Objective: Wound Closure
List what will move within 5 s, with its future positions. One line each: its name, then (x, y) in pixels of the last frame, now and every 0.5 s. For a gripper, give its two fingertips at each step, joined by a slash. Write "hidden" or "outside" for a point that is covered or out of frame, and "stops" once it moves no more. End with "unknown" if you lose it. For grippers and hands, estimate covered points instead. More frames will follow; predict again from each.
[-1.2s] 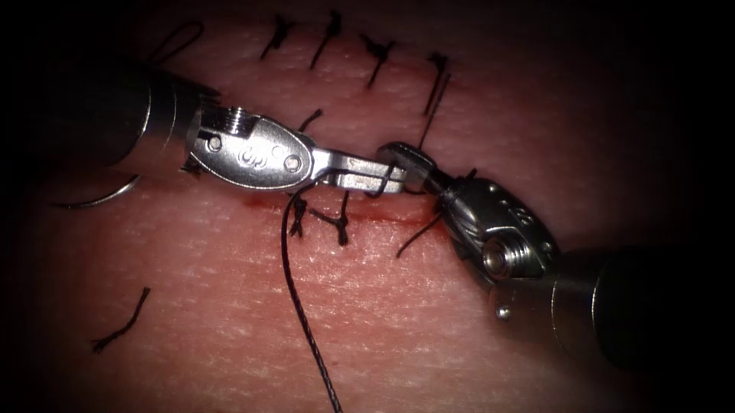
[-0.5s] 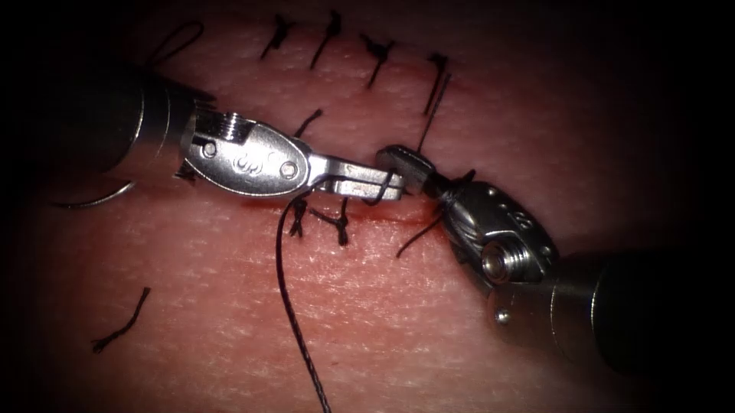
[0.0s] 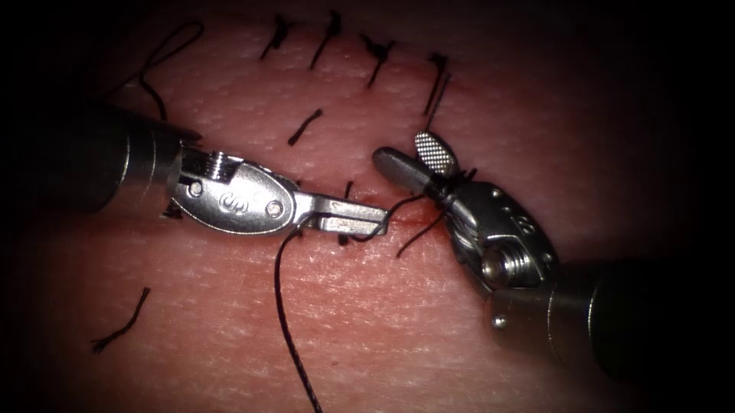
black suture thread: (316, 235) (337, 241) (358, 248) (358, 244) (352, 238) (354, 235) (358, 234) (364, 229) (376, 223) (401, 213) (415, 186)
left gripper: (387, 213)/(385, 231) (399, 215)/(396, 233) (411, 218)/(407, 235) (416, 216)/(411, 233) (418, 214)/(414, 231) (419, 213)/(416, 231) (417, 211)/(414, 229) (408, 193)/(405, 210) (400, 156)/(398, 173) (408, 76)/(407, 92) (424, 2)/(423, 18)
right gripper: (376, 153)/(420, 134) (386, 158)/(435, 142) (397, 163)/(450, 150) (400, 137)/(452, 125) (401, 103)/(452, 91) (406, 89)/(433, 82) (410, 91)/(422, 86) (404, 109)/(415, 104) (393, 142)/(405, 136) (386, 196)/(400, 189) (379, 256)/(391, 246)

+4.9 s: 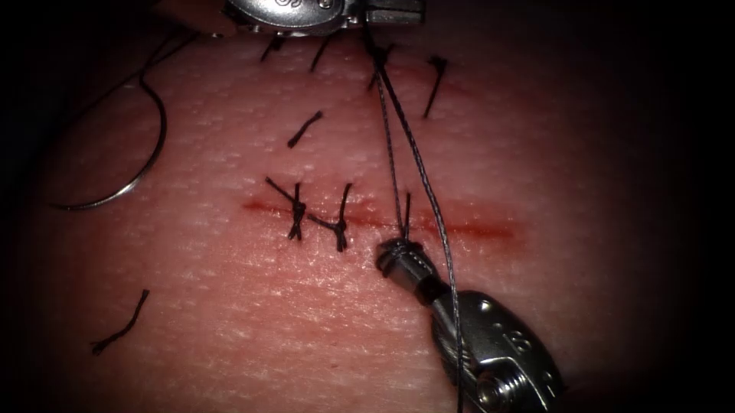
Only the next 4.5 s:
black suture thread: (413, 186) (420, 185) (426, 184) (407, 184) (374, 184) (355, 184) (344, 181) (333, 178) (329, 180) (327, 181)
right gripper: (379, 251)/(390, 241) (380, 277)/(391, 268) (381, 302)/(393, 294) (376, 319)/(388, 312) (367, 334)/(380, 326) (360, 353)/(373, 345) (359, 357)/(370, 349) (359, 351)/(369, 343) (353, 361)/(363, 354) (349, 367)/(359, 360)

